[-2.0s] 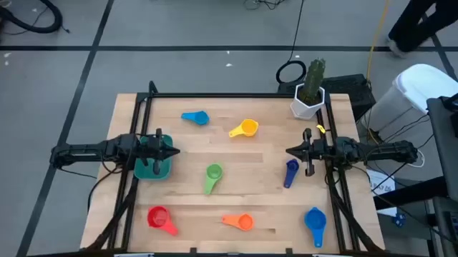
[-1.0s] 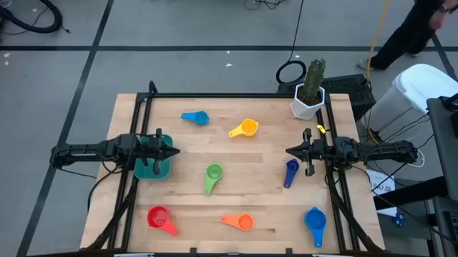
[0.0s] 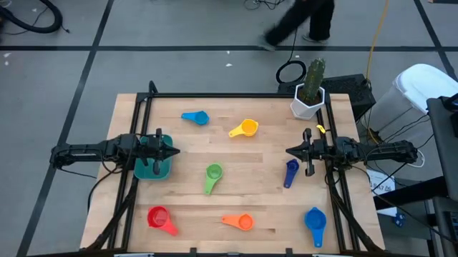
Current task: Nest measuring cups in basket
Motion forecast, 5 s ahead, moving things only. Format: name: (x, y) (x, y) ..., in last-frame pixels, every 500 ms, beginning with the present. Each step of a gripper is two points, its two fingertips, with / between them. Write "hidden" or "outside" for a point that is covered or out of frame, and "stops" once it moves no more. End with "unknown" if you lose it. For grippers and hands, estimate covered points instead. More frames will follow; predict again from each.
robot's left gripper: (181, 152)/(181, 153) (181, 152)/(181, 153) (181, 152)/(181, 153) (180, 149)/(180, 149) (174, 142)/(174, 142) (173, 132)/(174, 134) (190, 128)/(192, 139) (186, 139)/(188, 149) (183, 155)/(185, 160) (167, 185)/(170, 191) (159, 205)/(164, 209)
robot's right gripper: (285, 152)/(285, 152) (285, 152)/(285, 152) (285, 152)/(285, 152) (286, 151)/(286, 151) (294, 143)/(294, 143) (306, 137)/(306, 137) (305, 135)/(305, 128) (291, 133)/(294, 120) (283, 131)/(287, 119) (284, 126)/(289, 115) (284, 126)/(289, 115)

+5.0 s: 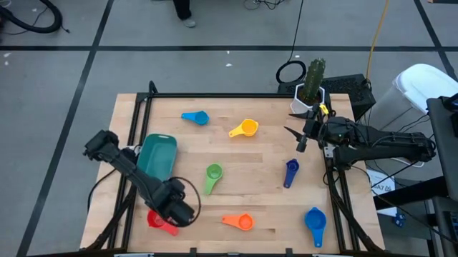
red measuring cup: (162, 220) (162, 220) (162, 220) (162, 220) (162, 220) (162, 220) (165, 216) (177, 207) (196, 181) (203, 151) (195, 150)
robot's left gripper: (159, 205)/(164, 209) (157, 219)/(163, 220) (163, 224)/(170, 225) (160, 217)/(167, 217) (161, 212)/(168, 212) (165, 214)/(172, 214) (171, 215)/(171, 215) (188, 205)/(188, 205) (211, 176)/(211, 176) (219, 144)/(219, 144) (206, 150)/(206, 150)

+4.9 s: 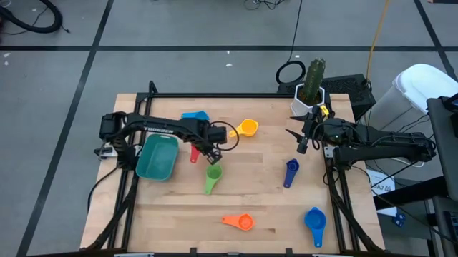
red measuring cup: (196, 148) (191, 156) (196, 159) (199, 159) (207, 159) (209, 159) stops
robot's left gripper: (208, 148)/(208, 148) (203, 157)/(203, 157) (209, 160)/(209, 160) (208, 158)/(211, 162) (220, 153)/(223, 157) (226, 152)/(228, 157) (248, 143)/(249, 150) (238, 140)/(240, 147) (231, 147)/(232, 155) (224, 159)/(224, 166) (223, 163)/(224, 170)
robot's right gripper: (285, 128)/(290, 118) (285, 128)/(289, 118) (285, 129)/(289, 118) (285, 129)/(289, 118) (285, 129)/(289, 118) (290, 155)/(289, 144) (287, 171)/(284, 160) (297, 190)/(293, 179) (303, 206)/(301, 194) (306, 212)/(305, 200) (309, 212)/(309, 201)

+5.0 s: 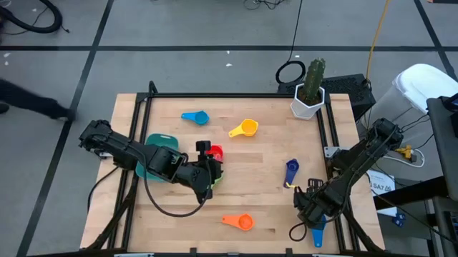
large blue measuring cup: (316, 226) (316, 226) (315, 226) (311, 225) (284, 213) (250, 191) (226, 171) (213, 161) (210, 154) stops
robot's left gripper: (223, 163)/(224, 170) (223, 163)/(224, 171) (223, 165)/(223, 172) (223, 165)/(223, 172) (222, 167)/(222, 174) (213, 164)/(213, 171) (196, 160)/(197, 168) (191, 162)/(193, 170) (191, 164)/(193, 172) (194, 167)/(196, 175) (193, 167)/(195, 175)
robot's right gripper: (309, 212)/(309, 201) (311, 214)/(311, 203) (312, 212)/(313, 202) (314, 209)/(314, 208) (285, 199)/(285, 198) (250, 170)/(250, 169) (229, 156)/(229, 155) (221, 147)/(222, 146) (218, 143)/(218, 143) (219, 144)/(219, 144) (220, 149)/(223, 145)

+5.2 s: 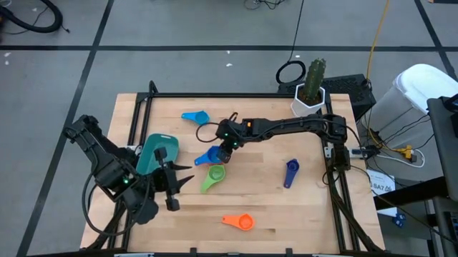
robot's left gripper: (193, 167)/(195, 175) (194, 159)/(197, 166) (217, 153)/(218, 160) (227, 133)/(227, 140) (240, 138)/(239, 143) (249, 129)/(248, 134) (245, 127)/(244, 132) (247, 132)/(246, 137) (248, 129)/(247, 135) (251, 127)/(250, 132) (250, 131)/(249, 136)
robot's right gripper: (218, 150)/(221, 144) (230, 139)/(233, 132) (259, 147)/(262, 139) (276, 167)/(278, 158) (279, 186)/(282, 177) (287, 203)/(292, 195) (287, 210)/(291, 202) (285, 212)/(289, 203) (283, 214)/(288, 206) (283, 216)/(288, 208) (281, 219)/(286, 211)

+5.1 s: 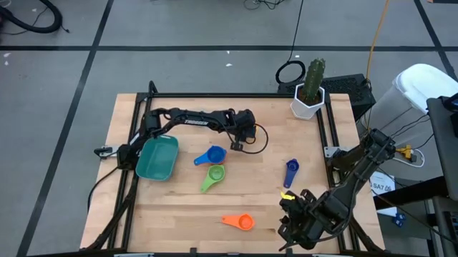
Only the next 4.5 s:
yellow measuring cup: (243, 128) hidden (225, 127) hidden (209, 151) (208, 152) (206, 153) (206, 153) (206, 151) hidden
robot's left gripper: (249, 132)/(248, 136) (241, 130)/(241, 131) (243, 128)/(243, 129) (227, 145)/(227, 145) (220, 154)/(221, 154) (222, 161)/(222, 161) (216, 161)/(216, 161) (217, 159)/(217, 159) (216, 158)/(216, 159) (218, 154)/(218, 154)
robot's right gripper: (281, 220)/(286, 212) (280, 218)/(284, 210) (284, 208)/(288, 200) (280, 209)/(281, 200) (282, 217)/(284, 208) stops

